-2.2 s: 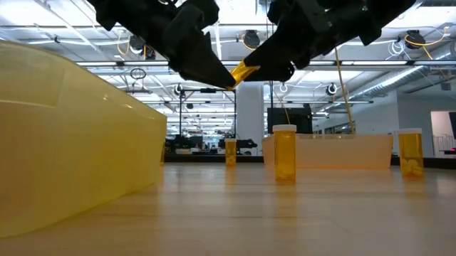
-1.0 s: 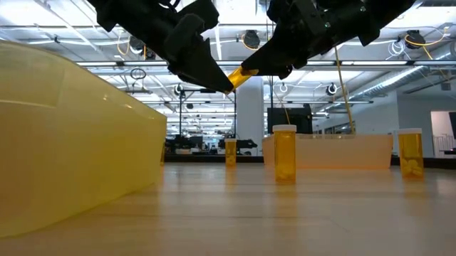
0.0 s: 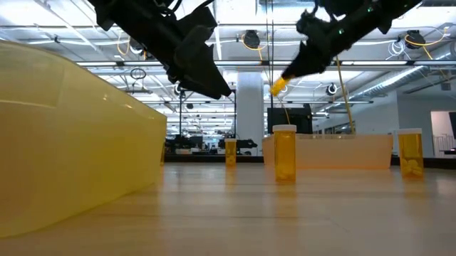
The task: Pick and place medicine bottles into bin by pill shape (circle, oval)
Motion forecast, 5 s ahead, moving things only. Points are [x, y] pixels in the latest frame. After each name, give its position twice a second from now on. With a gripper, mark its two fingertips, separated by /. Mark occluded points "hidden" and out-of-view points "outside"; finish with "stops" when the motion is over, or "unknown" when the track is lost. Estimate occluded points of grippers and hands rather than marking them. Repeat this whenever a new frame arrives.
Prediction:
amber pill bottle with white cap: [281, 84] [316, 117] [337, 137] hidden hidden hidden hidden hidden hidden hidden hidden
robot's left gripper: [221, 98]/[230, 95] [221, 98]/[230, 95] [221, 98]/[230, 95] [221, 98]/[231, 94] [220, 98]/[230, 95] [213, 109]/[225, 110] [218, 131]/[229, 136] [222, 155]/[234, 160] [223, 161]/[236, 166] [228, 165]/[234, 168] [228, 156]/[233, 158]
robot's right gripper: [284, 73]/[286, 76] [322, 111]/[324, 111] [341, 134]/[343, 133] [345, 143]/[347, 141] [339, 133]/[345, 131] [320, 92]/[326, 94] [308, 74]/[310, 78] [307, 71]/[308, 74] [307, 70]/[308, 73] [306, 69]/[307, 73] [290, 78]/[292, 83]

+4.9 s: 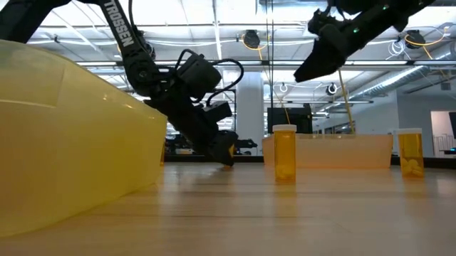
amber pill bottle with white cap: [229, 153] [229, 134] [231, 133] [232, 132] [233, 133] [240, 125] [260, 105] [283, 98] [299, 111] [308, 129] hidden
robot's left gripper: [227, 162]/[232, 164] [229, 145]/[232, 147] [231, 144]/[235, 146] [233, 142]/[237, 144] [233, 142]/[237, 144] [226, 141]/[237, 147] stops
robot's right gripper: [297, 73]/[299, 78] [260, 106]/[263, 110] [236, 119]/[238, 121] [233, 117]/[235, 118] [233, 117]/[234, 118] [239, 114]/[240, 115] [262, 92]/[262, 94] [283, 82]/[284, 83] [298, 100]/[300, 100] [306, 118]/[309, 118] [312, 131]/[314, 131]

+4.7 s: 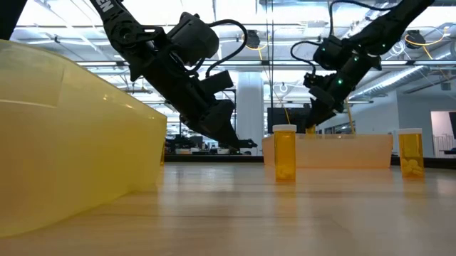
robot's left gripper: [226, 142]/[239, 147] [227, 142]/[239, 146] [227, 142]/[240, 146] [226, 137]/[239, 142] [202, 122]/[213, 128] [167, 135]/[179, 141] [141, 146]/[154, 150] [143, 151]/[157, 154] [144, 153]/[155, 154] stops
robot's right gripper: [308, 123]/[311, 123] [311, 138]/[313, 138] [308, 140]/[312, 141] [307, 118]/[313, 120] [304, 78]/[306, 83] [308, 74]/[308, 80] [309, 73]/[308, 78] [309, 73]/[308, 77] stops

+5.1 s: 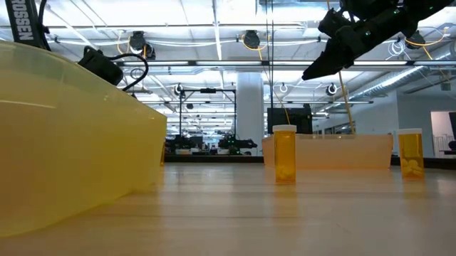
amber pill bottle with white cap: [159, 151] [159, 151] [159, 151] [161, 151] [169, 135] [194, 101] [226, 75] [240, 75] [239, 79] [239, 79] [245, 80]
robot's left gripper: [146, 154]/[155, 155] [149, 162]/[156, 164] [156, 169]/[163, 172] [158, 169]/[163, 171] [168, 154]/[172, 155] [200, 117]/[203, 117] [226, 88]/[230, 86] [245, 88]/[249, 88] [242, 94]/[245, 94] stops
robot's right gripper: [306, 71]/[305, 75] [306, 71]/[305, 75] [306, 71]/[305, 75] [306, 71]/[305, 75] [290, 64]/[293, 70] [258, 49]/[258, 57] [239, 45]/[241, 55] [233, 59]/[235, 67] [236, 61]/[238, 67] stops

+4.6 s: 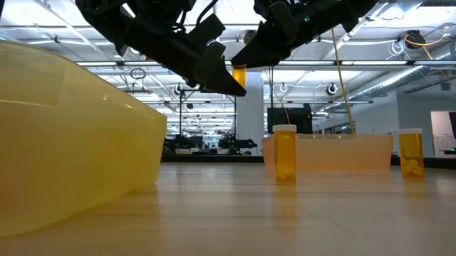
amber pill bottle with white cap: [239, 79] [246, 80] [252, 81] [261, 86] [274, 109] [284, 127] hidden hidden hidden hidden hidden
robot's left gripper: [242, 94]/[245, 94] [242, 94]/[246, 94] [234, 104]/[243, 103] [229, 110]/[238, 110] [230, 110]/[239, 109] [232, 106]/[242, 105] [232, 107]/[242, 105] [233, 107]/[242, 105] [233, 107]/[242, 105] [233, 106]/[243, 104] [227, 114]/[235, 114]
robot's right gripper: [237, 63]/[238, 67] [237, 63]/[238, 66] [239, 59]/[239, 63] [258, 76]/[260, 77] [280, 107]/[284, 107] [280, 118]/[284, 119] [278, 129]/[282, 130] [276, 139]/[281, 140] [275, 132]/[282, 133] [285, 102]/[290, 105] [293, 75]/[290, 84]

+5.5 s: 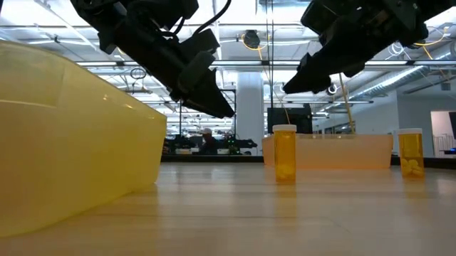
amber pill bottle with white cap: [285, 153] [285, 153] [285, 153] [285, 153] [285, 143] [284, 121] [286, 113] [289, 109] [296, 127] [300, 137] hidden
robot's right gripper: [300, 75]/[289, 88] [295, 97]/[278, 111] [292, 121]/[273, 130] [287, 126]/[273, 134] [284, 125]/[274, 130] [283, 96]/[276, 102] [286, 78]/[282, 82] [285, 92]/[285, 94] [297, 112]/[298, 112] [296, 129]/[298, 130] [297, 134]/[298, 135]

